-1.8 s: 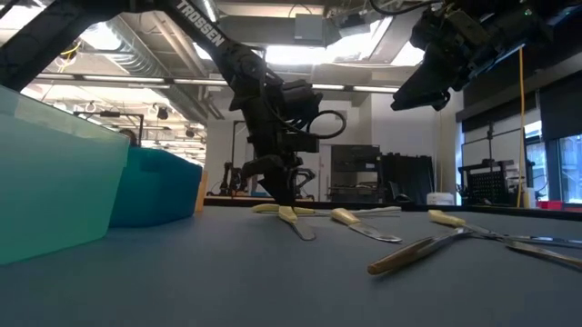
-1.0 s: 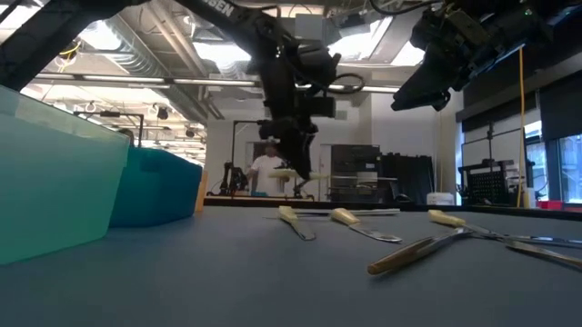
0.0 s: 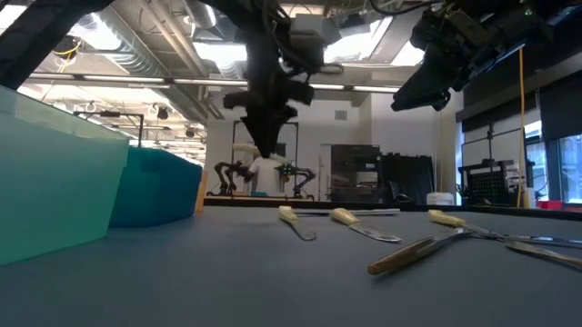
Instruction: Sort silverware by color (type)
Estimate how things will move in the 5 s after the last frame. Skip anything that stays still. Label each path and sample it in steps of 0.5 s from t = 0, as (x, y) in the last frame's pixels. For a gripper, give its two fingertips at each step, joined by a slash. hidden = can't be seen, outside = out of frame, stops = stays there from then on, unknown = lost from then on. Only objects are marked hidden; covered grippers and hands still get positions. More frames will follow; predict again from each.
cream-handled knife: (281, 159) (250, 134) (219, 112) (206, 117) hidden hidden hidden hidden hidden hidden hidden
robot's left gripper: (269, 157)/(267, 157) (235, 128)/(232, 128) (199, 101)/(196, 101) (184, 105)/(182, 105) (132, 119)/(127, 119) (122, 143)/(116, 142) (144, 164)/(139, 165) (141, 173)/(136, 174) (155, 175)/(148, 177) (161, 173)/(152, 176) (161, 173)/(152, 176)

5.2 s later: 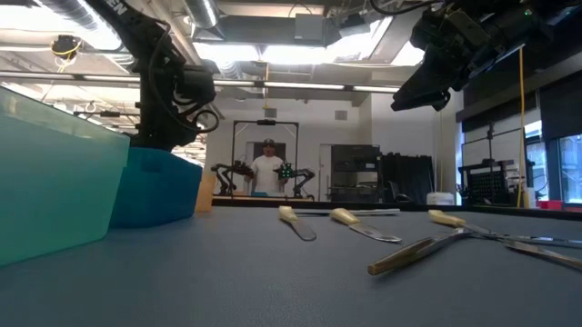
robot's left gripper: (161, 173)/(152, 176) (172, 146)/(164, 151) (190, 118)/(185, 122) (195, 105)/(189, 107) (235, 57)/(233, 53) (275, 13)/(277, 1) outside outside (427, 62)/(448, 43) (433, 127)/(464, 103) (395, 181)/(422, 171)

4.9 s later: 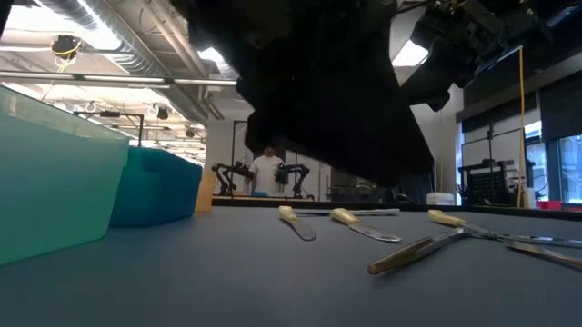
gold-handled utensil: (421, 250) (421, 250) (421, 250) (421, 250) (419, 250) (419, 250) (419, 250) (436, 249) (448, 248) stops
robot's left gripper: (401, 176)/(429, 163) (396, 193)/(422, 188) (403, 191)/(430, 186) (410, 235)/(440, 237) (407, 248)/(436, 253) (411, 248)/(441, 250) (396, 258)/(425, 261) (396, 262)/(402, 264) (400, 261)/(403, 262) (408, 228)/(408, 228) (413, 218)/(424, 217)

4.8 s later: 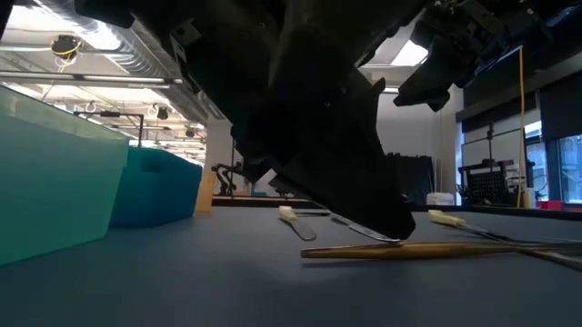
gold-handled utensil: (446, 250) (446, 250) (446, 250) (446, 250) (446, 250) (444, 250) (435, 240) (396, 159) (373, 111) hidden hidden
robot's left gripper: (406, 226)/(410, 226) (435, 196)/(460, 191) (410, 227)/(442, 229) (415, 249)/(445, 258) (409, 257)/(423, 263) (413, 260)/(415, 261) (406, 230)/(409, 231) (388, 172)/(390, 172) (313, 42)/(314, 39) outside outside
robot's right gripper: (399, 93)/(395, 102) (399, 93)/(395, 102) (399, 93)/(395, 102) (399, 93)/(395, 102) (397, 95)/(394, 104) (397, 95)/(394, 104) (397, 95)/(394, 104) (397, 95)/(394, 104) (399, 80)/(395, 89) (404, 61)/(400, 72) (404, 60)/(400, 71)

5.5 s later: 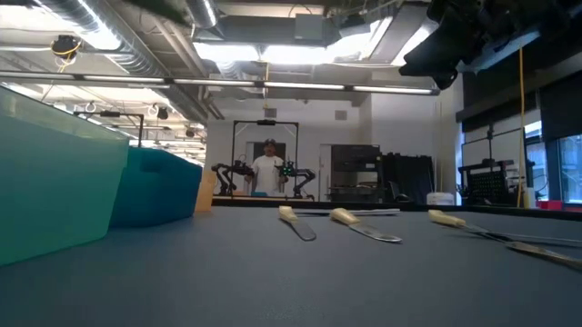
robot's left gripper: outside outside outside outside outside outside outside outside (200, 40)/(199, 18) (284, 59)/(289, 49) (308, 71)/(315, 66)
robot's right gripper: (404, 60)/(400, 71) (404, 60)/(400, 71) (404, 60)/(400, 71) (404, 60)/(400, 71) (404, 60)/(400, 71) (404, 60)/(400, 71) (404, 60)/(400, 71) (405, 61)/(400, 71) (423, 38)/(414, 50) outside/(458, 21) outside/(526, 21)

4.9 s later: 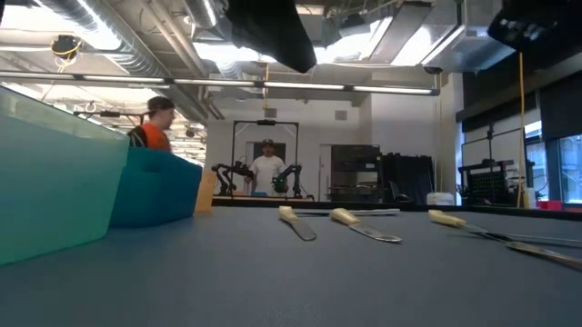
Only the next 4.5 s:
all-silver knife: (537, 240) (537, 240) (537, 240) (537, 240) (537, 240) (537, 240) (532, 237) (529, 236) (520, 222) (497, 194)
robot's left gripper: (308, 68)/(315, 63) (308, 73)/(315, 68) (308, 73)/(315, 68) (309, 73)/(315, 68) (309, 73)/(315, 68) (309, 73)/(315, 68) (309, 73)/(315, 68) (309, 73)/(315, 68) (309, 68)/(314, 65) (297, 37)/(302, 30)
robot's right gripper: outside/(508, 16) outside outside outside outside outside outside outside outside outside

